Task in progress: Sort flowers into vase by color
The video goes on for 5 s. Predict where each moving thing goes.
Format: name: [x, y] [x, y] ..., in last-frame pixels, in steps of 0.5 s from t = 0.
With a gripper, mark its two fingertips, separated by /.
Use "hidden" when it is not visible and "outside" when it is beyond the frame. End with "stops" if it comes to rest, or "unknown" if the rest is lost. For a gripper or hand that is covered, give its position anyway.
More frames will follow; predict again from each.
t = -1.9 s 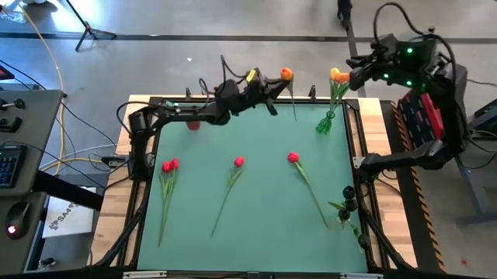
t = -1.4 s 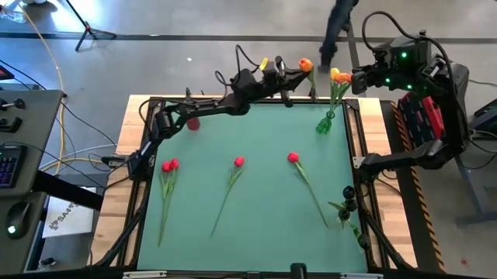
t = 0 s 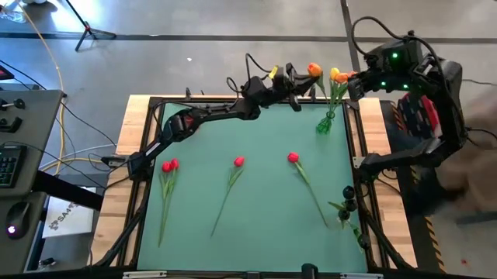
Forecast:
orange tulip: [320, 85] [325, 80] [330, 77] [338, 75] [350, 76] [346, 85] [342, 92] stops
robot's left gripper: [318, 75]/[318, 75] [322, 64]/[322, 64] [324, 68]/[324, 68] [323, 72]/[323, 74] [317, 80]/[317, 82] [316, 80]/[316, 83] [315, 79]/[315, 82] [316, 79]/[316, 82] [306, 86]/[307, 89] [276, 110]/[277, 113] [254, 138]/[256, 141]
robot's right gripper: [348, 80]/[352, 78] [329, 86]/[332, 82] [323, 84]/[325, 80] [338, 71]/[338, 70] [348, 72]/[348, 72] [345, 79]/[345, 79] [338, 88]/[340, 88] [332, 100]/[338, 98] [347, 82]/[352, 80] [326, 103]/[330, 100] [318, 109]/[321, 105]

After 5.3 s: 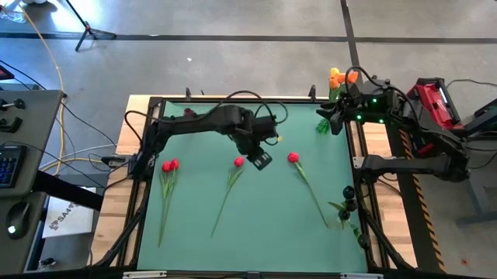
red tulip: [229, 188] [229, 188] [229, 188] [229, 188] [229, 189] [228, 192] [228, 193] [227, 187] [233, 165] [210, 95] [182, 74]
robot's left gripper: [252, 154]/[255, 157] [233, 142]/[236, 145] [238, 159]/[241, 161] [234, 165]/[237, 166] [237, 169]/[240, 170] [236, 172]/[239, 173] [234, 170]/[236, 171] [235, 171]/[236, 171] [241, 145]/[241, 145] [209, 77]/[209, 77] [177, 54]/[177, 54]
robot's right gripper: [317, 111]/[320, 107] [314, 115]/[317, 110] [314, 116]/[317, 112] [312, 117]/[315, 112] [310, 118]/[313, 115] [309, 119]/[313, 115] [309, 118]/[312, 115] [309, 118]/[312, 115] [310, 118]/[313, 114] [309, 110]/[313, 107] [309, 106]/[313, 104]

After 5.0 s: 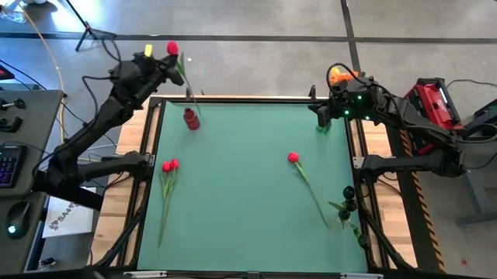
red tulip: [182, 74] [171, 70] [170, 75] [173, 75] [180, 82] [183, 87] [186, 91] [184, 91] stops
red tulip: [307, 183] [307, 183] [307, 183] [307, 183] [307, 183] [307, 183] [307, 183] [307, 184] [307, 185] [281, 153] [252, 118]
robot's left gripper: [177, 54]/[177, 54] [162, 53]/[162, 53] [162, 56]/[162, 56] [167, 55]/[167, 55] [174, 69]/[176, 69] [174, 77]/[180, 78] [177, 89]/[184, 90] [177, 88]/[184, 90] [175, 85]/[181, 87] [175, 81]/[180, 84] [204, 88]/[207, 93]
robot's right gripper: [309, 106]/[313, 104] [302, 107]/[306, 104] [297, 105]/[301, 101] [297, 105]/[301, 101] [289, 115]/[292, 112] [281, 138]/[285, 134] [297, 156]/[301, 152] [295, 166]/[300, 162] [296, 165]/[296, 164] [267, 143]/[267, 142] [244, 95]/[244, 95]

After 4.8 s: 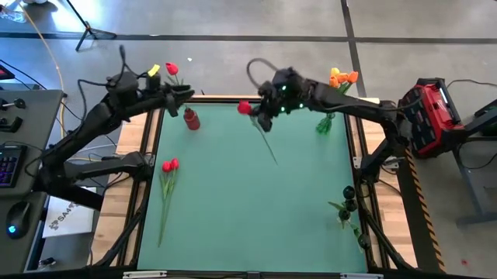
red tulip: [256, 128] [247, 104] [243, 95] [244, 98] [227, 85] [191, 81] [181, 84] [179, 84] [182, 93] stops
robot's left gripper: [190, 87]/[194, 91] [223, 90]/[226, 95] [244, 100]/[245, 107] [247, 102]/[248, 104] [233, 92]/[234, 92] [192, 80]/[192, 80] [182, 84]/[182, 84] [179, 84]/[179, 84] [178, 90]/[184, 91] [180, 95]/[187, 97] [180, 127]/[184, 127]
robot's right gripper: [250, 114]/[250, 114] [243, 80]/[243, 80] [243, 78]/[243, 78] [243, 81]/[243, 81] [249, 78]/[251, 72] [256, 75]/[260, 68] [257, 75]/[261, 68] [258, 75]/[262, 68] [258, 77]/[262, 70] [261, 85]/[266, 78] [264, 91]/[268, 83]

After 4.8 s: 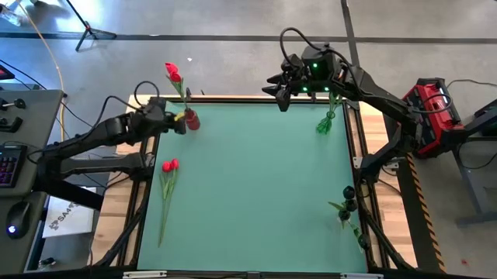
red tulip: [170, 193] [170, 193] [170, 193] [170, 193] [172, 194] [176, 191] [176, 169] [173, 133] [170, 98] [167, 80] [172, 84]
robot's left gripper: [179, 115]/[184, 116] [175, 149]/[180, 148] [175, 168]/[183, 167] [172, 178]/[180, 178] [174, 178]/[180, 178] [177, 177]/[178, 177] [188, 167]/[189, 167] [186, 124]/[186, 124] [166, 84]/[166, 84] [158, 66]/[159, 66] [167, 72]/[168, 72]
robot's right gripper: [263, 89]/[268, 82] [266, 94]/[269, 87] [268, 100]/[272, 93] [270, 105]/[274, 97] [266, 114]/[269, 107] [268, 112]/[271, 104] [268, 109]/[272, 101] [269, 103]/[272, 95] [272, 96]/[276, 89] [271, 103]/[275, 98] [271, 103]/[275, 98]

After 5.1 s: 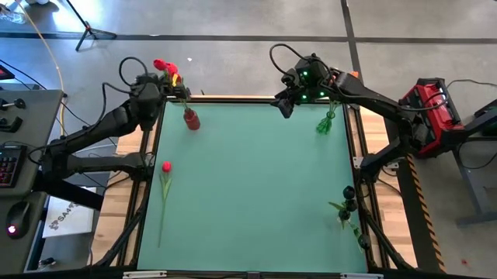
red tulip: [173, 84] [175, 91] [177, 97] stops
robot's left gripper: [167, 74]/[168, 74] [169, 87]/[169, 87] [174, 94]/[180, 93] [169, 96]/[178, 97] [170, 98]/[178, 99] [174, 99]/[181, 101] [167, 100]/[174, 102] [165, 132]/[171, 132] [181, 159]/[186, 160] [173, 178]/[179, 179] [166, 174]/[172, 175]
robot's right gripper: [271, 103]/[275, 98] [270, 100]/[274, 94] [271, 99]/[275, 93] [271, 100]/[275, 94] [271, 99]/[275, 94] [273, 104]/[277, 98] [271, 114]/[275, 108] [274, 111]/[278, 104] [281, 117]/[284, 110] [266, 146]/[268, 140] [261, 153]/[264, 148]

